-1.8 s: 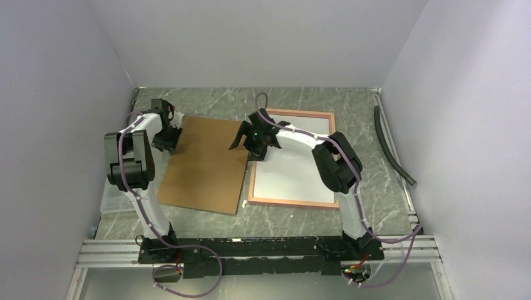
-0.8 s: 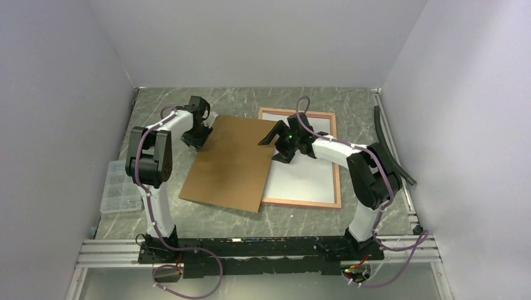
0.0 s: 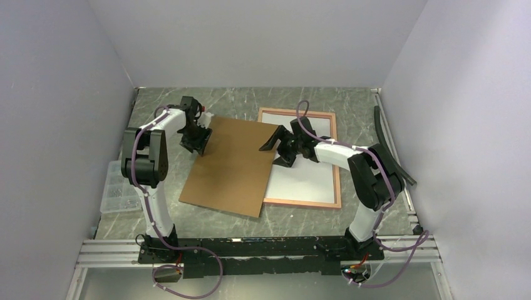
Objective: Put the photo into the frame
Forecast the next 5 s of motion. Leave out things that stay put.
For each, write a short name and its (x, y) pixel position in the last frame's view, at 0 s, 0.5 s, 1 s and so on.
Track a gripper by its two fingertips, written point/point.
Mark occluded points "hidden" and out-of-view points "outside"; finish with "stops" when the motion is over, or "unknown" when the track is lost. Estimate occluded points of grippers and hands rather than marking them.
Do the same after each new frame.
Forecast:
brown backing board: (232, 166) (233, 166) (233, 166) (233, 166) (234, 166) (234, 164) (235, 158) (241, 128) (234, 118) (231, 124) (231, 125)
robot's left gripper: (193, 152)/(203, 155) (194, 152)/(203, 155) (181, 146)/(190, 148) (183, 151)/(193, 153) (190, 150)/(199, 153) (191, 150)/(200, 153) (194, 149)/(209, 155) (193, 130)/(205, 152) (198, 138)/(201, 160) (202, 136)/(202, 138) (204, 134)/(204, 134)
robot's right gripper: (260, 149)/(273, 161) (262, 155)/(275, 166) (261, 152)/(272, 164) (261, 153)/(272, 164) (258, 154)/(269, 166) (255, 153)/(263, 163) (253, 154)/(254, 155) (254, 123)/(254, 123) (252, 114)/(252, 114) (250, 117)/(251, 123) (267, 118)/(275, 130)

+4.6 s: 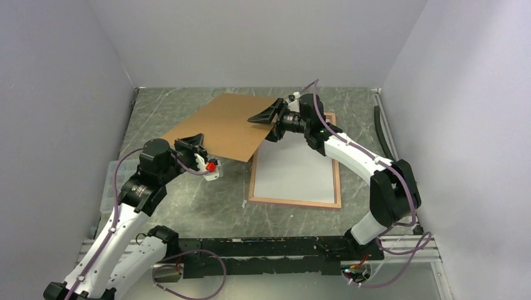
brown backing board: (230, 125) (231, 126) (234, 129) (235, 135) (233, 135) (221, 111) (255, 79) (296, 80) (290, 124) (296, 141) (296, 140)
robot's left gripper: (203, 136)/(203, 136) (204, 135)/(204, 135) (205, 137)/(205, 137) (205, 142)/(205, 142) (203, 139)/(203, 139) (193, 96)/(207, 117) (175, 83)/(196, 105) (188, 93)/(208, 112) (194, 109)/(211, 122) (209, 123)/(224, 136) (218, 132)/(232, 145)
robot's right gripper: (249, 119)/(253, 131) (276, 120)/(287, 122) (282, 151)/(293, 125) (270, 148)/(275, 125) (264, 136)/(264, 134) (264, 127)/(264, 127) (283, 96)/(283, 96) (309, 88)/(310, 88) (313, 125)/(313, 125) (318, 139)/(318, 140) (319, 134)/(319, 134)

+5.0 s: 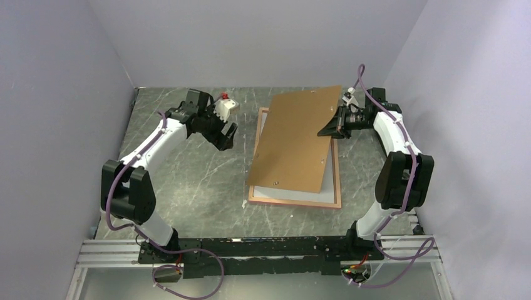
brown backing board: (296, 140) (290, 151) (285, 157) (284, 157) (285, 154) (295, 143) (304, 138) (302, 145) (298, 151) (290, 155) (277, 158)
wooden picture frame: (295, 157) (295, 157) (295, 157) (295, 157) (295, 157) (295, 157) (295, 157) (295, 157) (294, 158) (287, 160) (276, 164)
robot's left gripper: (219, 133)/(233, 146) (234, 146)/(244, 158) (237, 156)/(243, 162) (241, 160)/(244, 163) (243, 163)/(246, 165) (236, 149)/(244, 156) (232, 148)/(240, 155) (234, 149)/(242, 156) (235, 149)/(242, 156) (234, 148)/(241, 155) (224, 148)/(231, 153)
robot's right gripper: (319, 134)/(319, 135) (314, 145)/(314, 145) (309, 152)/(311, 156) (309, 146)/(312, 152) (315, 146)/(315, 147) (327, 134)/(327, 134) (335, 127)/(335, 127) (333, 132)/(333, 133) (327, 137)/(327, 137) (318, 140)/(318, 140) (304, 142)/(304, 142)

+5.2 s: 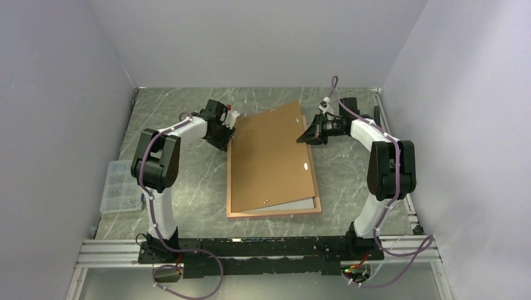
brown backing board: (270, 158) (261, 163) (253, 167) stops
wooden picture frame: (271, 165) (261, 168) (253, 168) stops
robot's left gripper: (219, 146)/(225, 149) (210, 143)/(216, 146) (206, 134)/(212, 136) (196, 130)/(207, 134) (201, 151)/(208, 153) (206, 164)/(210, 165) stops
robot's right gripper: (297, 142)/(297, 142) (288, 148)/(288, 148) (272, 155)/(290, 160) (281, 143)/(303, 146) (243, 164)/(257, 162) (216, 184)/(229, 180) (209, 185)/(219, 181) (208, 186)/(216, 182) (206, 186)/(213, 182) stops

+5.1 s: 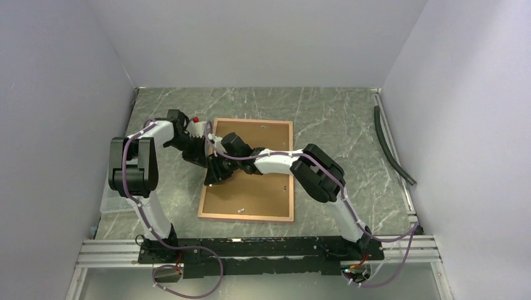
robot's left gripper: (207, 166)/(207, 166) (207, 166)/(207, 166) (206, 166)/(206, 166) (203, 148)/(208, 148) (208, 144)/(211, 144) (211, 144)/(211, 144) (211, 144)/(211, 144) (211, 144)/(211, 144) (211, 144)/(211, 144) (210, 144)/(210, 144) (206, 146)/(207, 146)
robot's right gripper: (204, 185)/(209, 182) (205, 185)/(208, 183) (205, 186)/(208, 183) (220, 149)/(228, 149) (216, 138)/(225, 139) (216, 140)/(224, 141) (211, 139)/(219, 140) (211, 140)/(217, 140) (212, 140)/(217, 140) (213, 145)/(218, 144) (215, 160)/(220, 157)

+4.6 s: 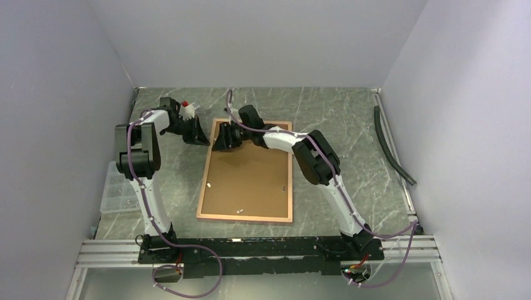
robot's left gripper: (210, 144)/(210, 144) (205, 150)/(207, 150) (205, 163)/(206, 163) (206, 163)/(207, 163) (206, 163)/(207, 163) (207, 162)/(208, 162) (204, 155)/(205, 155) (199, 177)/(200, 177) (213, 187)/(214, 187) (227, 196)/(235, 204) (197, 129)/(209, 134)
robot's right gripper: (213, 149)/(219, 148) (213, 168)/(218, 164) (208, 179)/(210, 177) (204, 183)/(207, 181) (205, 184)/(206, 181) (204, 186)/(207, 181) (236, 150)/(249, 146) (280, 128)/(299, 134) (271, 122)/(288, 129) (246, 117)/(263, 121) (272, 112)/(291, 119)

